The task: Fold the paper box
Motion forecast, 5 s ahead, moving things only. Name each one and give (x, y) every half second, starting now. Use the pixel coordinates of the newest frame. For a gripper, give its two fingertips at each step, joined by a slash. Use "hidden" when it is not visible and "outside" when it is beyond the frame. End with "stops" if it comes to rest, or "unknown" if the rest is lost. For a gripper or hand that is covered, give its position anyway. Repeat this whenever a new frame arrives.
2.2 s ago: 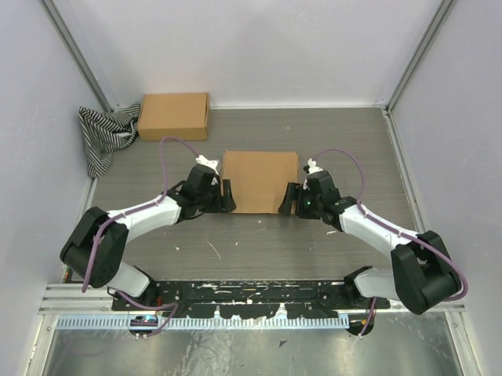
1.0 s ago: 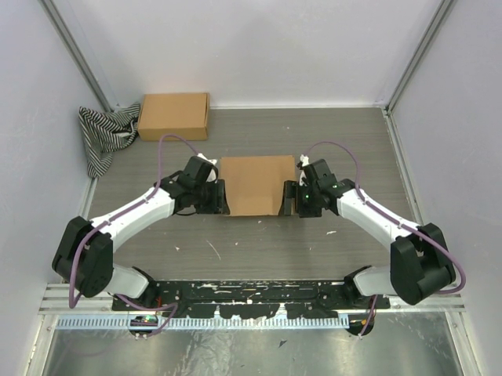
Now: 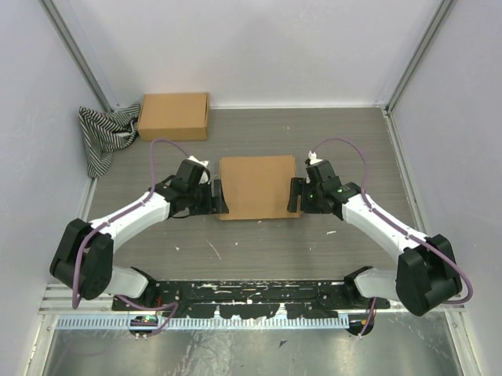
brown cardboard box: (258, 187) (258, 187) (258, 187) (258, 187) (257, 186) (260, 185) (260, 185) (259, 183) (259, 181) (260, 181) (262, 175)
robot's left gripper: (210, 212)/(228, 210) (217, 212)/(231, 210) (207, 202)/(224, 200) (210, 211)/(226, 209) (218, 210)/(230, 208) (223, 210)/(231, 209) (217, 209)/(235, 207) (223, 210)/(240, 208) (215, 196)/(233, 193) (215, 192)/(231, 186) (225, 184)/(239, 177)
robot's right gripper: (289, 208)/(309, 209) (286, 213)/(301, 213) (292, 204)/(307, 205) (290, 210)/(305, 211) (285, 212)/(299, 213) (284, 209)/(297, 210) (289, 204)/(312, 205) (283, 207)/(302, 207) (276, 198)/(295, 199) (289, 181)/(310, 185) (280, 182)/(299, 185)

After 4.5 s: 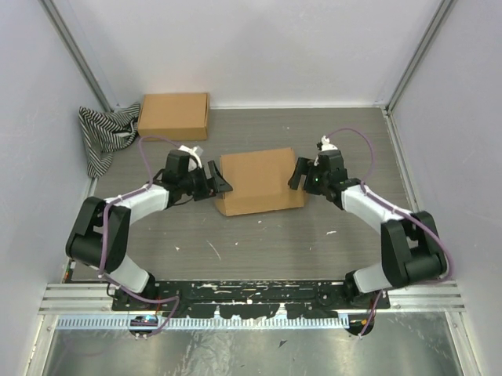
brown cardboard box: (260, 181) (262, 174) (264, 169) (261, 174) (265, 174) (270, 173) (274, 175) (274, 175) (274, 175) (282, 169) (280, 168)
robot's left gripper: (216, 194)/(231, 188) (226, 181)/(239, 174) (222, 172)/(238, 165) (218, 192)/(234, 185) (218, 194)/(233, 187) (226, 196)/(233, 191) (233, 198)/(233, 197) (226, 190)/(233, 184) (237, 169)/(245, 162) (245, 135)/(255, 125) (236, 168)/(252, 161)
robot's right gripper: (289, 183)/(310, 187) (280, 182)/(299, 185) (282, 177)/(302, 181) (286, 194)/(306, 198) (292, 193)/(313, 196) (290, 195)/(310, 199) (292, 194)/(312, 197) (304, 195)/(325, 202) (303, 196)/(322, 204) (304, 170)/(324, 178) (313, 172)/(329, 184)

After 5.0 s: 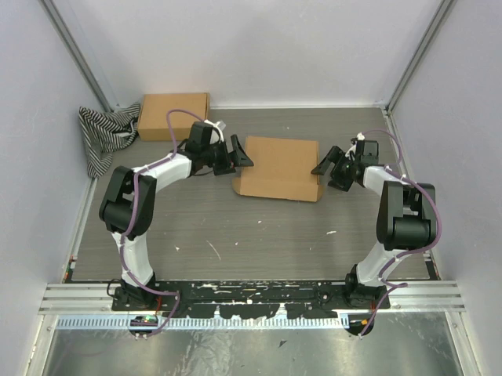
brown cardboard box: (280, 168) (279, 173) (278, 175) (277, 177) (277, 176) (278, 176) (276, 174) (275, 175) (274, 176) stops
robot's left gripper: (236, 170)/(252, 163) (238, 174)/(256, 170) (234, 181)/(252, 178) (231, 189)/(249, 185) (231, 195)/(248, 191) (235, 195)/(250, 191) (237, 196)/(247, 193) (237, 197)/(247, 193) (235, 200)/(246, 196) (232, 203)/(243, 199) (232, 204)/(243, 200)
robot's right gripper: (312, 172)/(327, 183) (308, 179)/(322, 189) (305, 192)/(321, 200) (295, 201)/(314, 206) (298, 210)/(317, 215) (298, 210)/(314, 214) (296, 205)/(309, 208) (296, 206)/(309, 209) (291, 211)/(304, 215) stops

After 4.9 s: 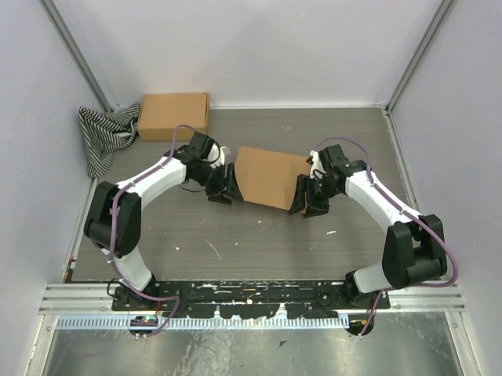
brown cardboard box: (271, 179) (271, 179) (271, 179) (271, 179) (271, 180) (270, 181) (269, 182) (268, 183) (267, 180) (262, 174) (258, 169)
robot's left gripper: (232, 204)/(243, 200) (230, 206)/(242, 203) (224, 209)/(237, 206) (222, 191)/(236, 188) (224, 197)/(236, 195) (225, 200)/(234, 199) (225, 200)/(229, 200) (217, 202)/(224, 203) (208, 203)/(225, 203) (218, 198)/(234, 196) (215, 194)/(230, 189)
robot's right gripper: (290, 213)/(302, 216) (291, 216)/(303, 219) (292, 216)/(305, 219) (297, 207)/(313, 210) (295, 206)/(308, 209) (294, 207)/(305, 210) (291, 208)/(303, 211) (291, 208)/(302, 211) (291, 206)/(303, 209) (289, 188)/(300, 192) (286, 181)/(297, 185)

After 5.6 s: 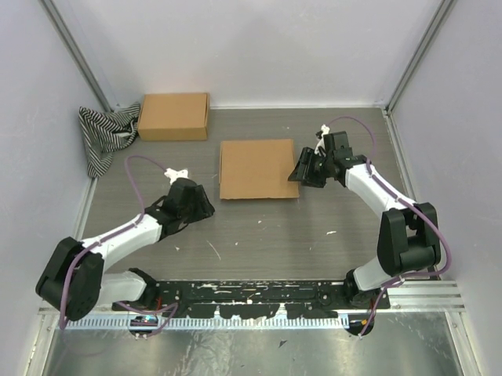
robot's left gripper: (200, 213)/(213, 208) (206, 208)/(222, 206) (216, 200)/(229, 197) (209, 201)/(216, 199) (207, 199)/(217, 197) (210, 183)/(223, 181) (210, 195)/(223, 194) (212, 194)/(224, 193) (224, 157)/(237, 156) (256, 159)/(267, 159) (262, 160)/(271, 160)
robot's right gripper: (289, 179)/(301, 183) (291, 180)/(302, 184) (291, 182)/(302, 186) (291, 182)/(302, 186) (295, 189)/(297, 190) (294, 196)/(300, 198) (292, 194)/(301, 197) (293, 196)/(298, 197) (288, 200)/(288, 200) (286, 196)/(286, 196) (278, 180)/(278, 180)

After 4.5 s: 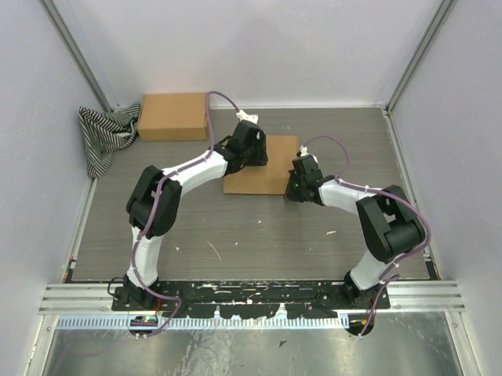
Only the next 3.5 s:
brown cardboard box: (261, 164) (263, 161) (261, 158) (248, 158) (244, 159) (244, 159) (245, 148) (246, 133)
robot's left gripper: (255, 159)/(267, 159) (262, 160)/(271, 160) (262, 160)/(270, 160) (244, 159)/(255, 158) (226, 153)/(240, 152) (197, 186)/(211, 182) (205, 175)/(219, 172) (210, 146)/(223, 143)
robot's right gripper: (286, 196)/(286, 196) (278, 180)/(278, 180) (252, 188)/(252, 188) (246, 183)/(246, 183) (272, 159)/(274, 159) (285, 171)/(288, 172) (276, 180)/(278, 180) (272, 152)/(274, 152)

